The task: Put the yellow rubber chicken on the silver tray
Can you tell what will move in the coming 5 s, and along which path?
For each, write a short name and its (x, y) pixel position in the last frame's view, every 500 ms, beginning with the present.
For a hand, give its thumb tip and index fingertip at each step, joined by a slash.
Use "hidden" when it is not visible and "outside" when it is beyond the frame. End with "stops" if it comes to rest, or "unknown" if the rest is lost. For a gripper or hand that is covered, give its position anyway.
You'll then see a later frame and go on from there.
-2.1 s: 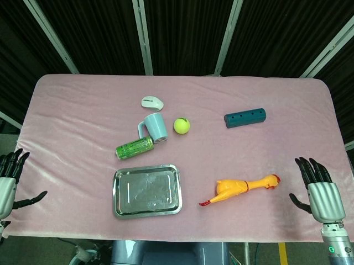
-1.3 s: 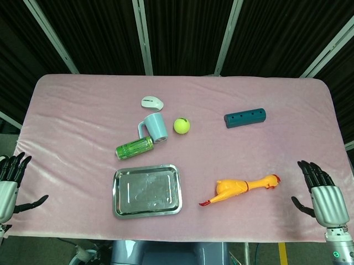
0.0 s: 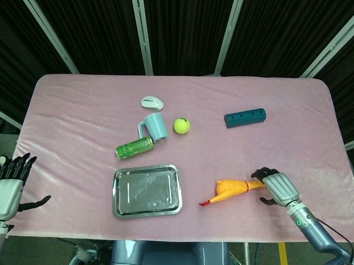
yellow rubber chicken: (240, 188) (240, 190) (236, 192) (232, 187) (231, 183) (232, 181) (228, 178) (217, 182) (205, 183) (198, 184) (197, 183)
left robot hand: (51, 196)/(36, 157) (51, 194)/(36, 156) (50, 194)/(36, 155) (50, 194)/(35, 155) (50, 193)/(37, 154) (57, 192)/(45, 152) (78, 191)/(70, 150) (124, 192)/(128, 148) (154, 195)/(161, 152) (179, 197)/(185, 163) (187, 190)/(188, 167)
right robot hand: (260, 198)/(251, 176) (256, 197)/(252, 183) (250, 194)/(247, 184) (245, 188)/(242, 180) (246, 186)/(244, 179) (248, 185)/(247, 178) (246, 184)/(244, 177) (235, 187)/(232, 179) (223, 188)/(220, 180) (215, 188)/(212, 180) (215, 187)/(211, 180)

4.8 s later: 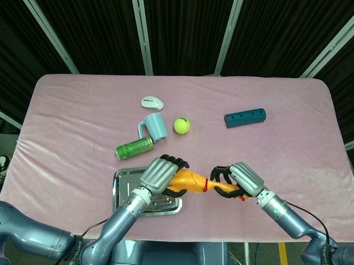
yellow rubber chicken: (197, 183) (197, 183) (198, 183) (199, 183) (200, 180) (201, 178) (202, 178) (202, 179) (203, 178) (202, 177) (182, 185)
left robot hand: (186, 190)/(188, 167) (188, 188)/(188, 168) (191, 186)/(189, 169) (192, 186)/(190, 170) (192, 189)/(192, 154) (194, 182)/(193, 162) (195, 180)/(194, 166) (194, 181)/(196, 162) (195, 186)/(192, 151) (166, 178)/(162, 136) (113, 174)/(102, 131)
right robot hand: (215, 188)/(211, 180) (215, 187)/(211, 179) (216, 186)/(212, 179) (217, 185)/(213, 178) (218, 184)/(214, 176) (218, 183)/(215, 176) (219, 182)/(216, 175) (220, 183)/(217, 175) (221, 183)/(218, 176) (220, 181)/(217, 174) (200, 187)/(197, 180)

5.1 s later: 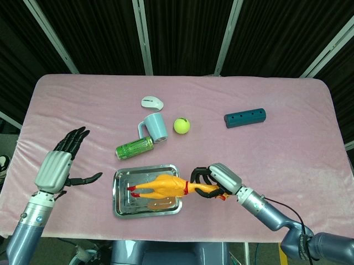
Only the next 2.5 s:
yellow rubber chicken: (176, 187) (154, 192) (145, 189) (144, 195) (149, 201) (150, 201)
left robot hand: (102, 173)/(89, 131) (81, 170)/(65, 132) (81, 169)/(65, 132) (81, 168)/(65, 133) (80, 167)/(63, 132) (78, 166)/(60, 130)
right robot hand: (195, 189)/(191, 182) (171, 192)/(168, 186) (161, 190)/(158, 183) (159, 195)/(154, 183) (171, 197)/(157, 163) (192, 168)/(184, 144)

